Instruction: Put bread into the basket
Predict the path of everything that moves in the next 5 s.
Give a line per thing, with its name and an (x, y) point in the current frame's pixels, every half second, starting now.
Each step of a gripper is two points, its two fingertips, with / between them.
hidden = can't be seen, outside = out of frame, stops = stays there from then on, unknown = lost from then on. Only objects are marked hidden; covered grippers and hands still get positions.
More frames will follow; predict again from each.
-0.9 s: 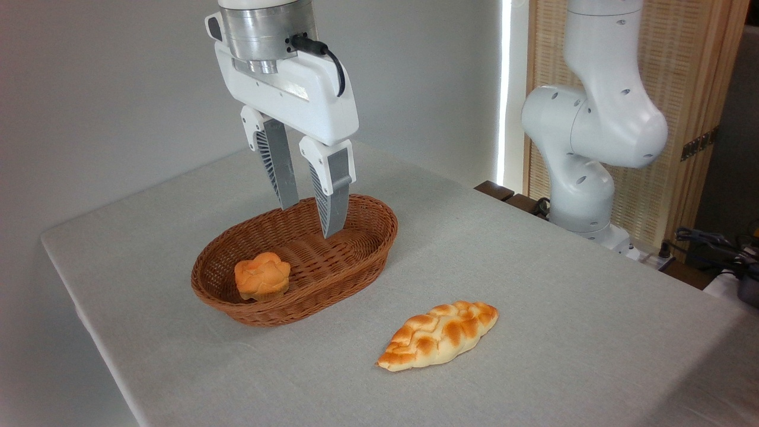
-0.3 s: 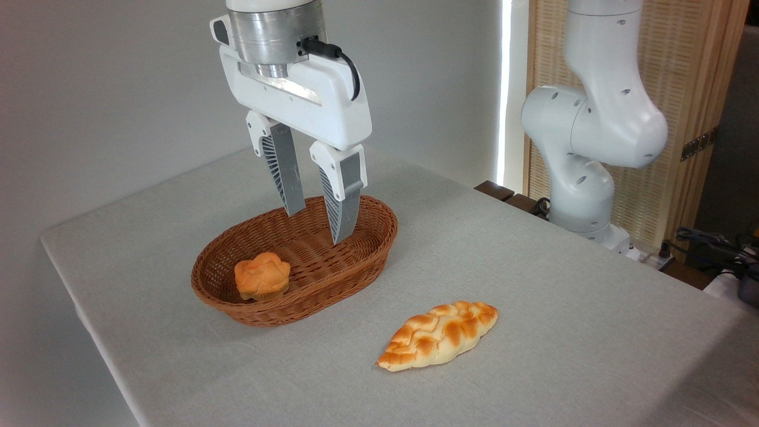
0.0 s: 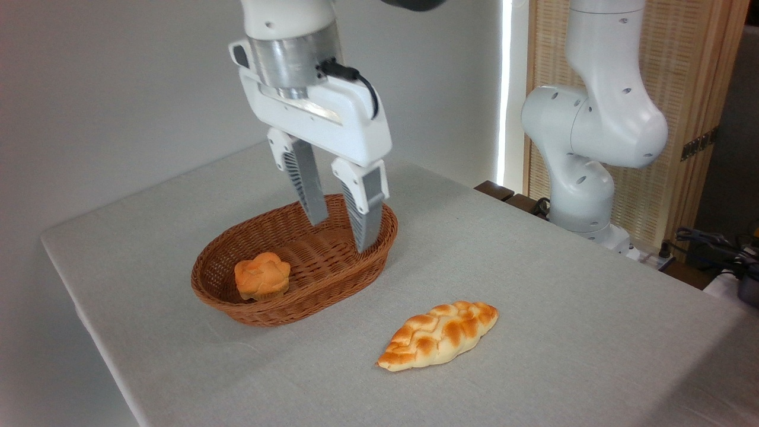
long braided bread: (438, 336) (438, 336) (438, 336) (438, 336) (438, 333) (407, 292) (352, 237) (323, 229) (322, 237) (323, 244) (323, 244)
white robot gripper with gray fingers: (319, 223)/(368, 249) (380, 271)/(414, 302) (410, 301)/(437, 334) (419, 318)/(445, 350) (423, 319)/(444, 343) (396, 278)/(414, 296) (340, 220)/(359, 238) (311, 214)/(329, 231) (307, 219)/(331, 235) (292, 210)/(323, 228) (304, 187)/(345, 217)

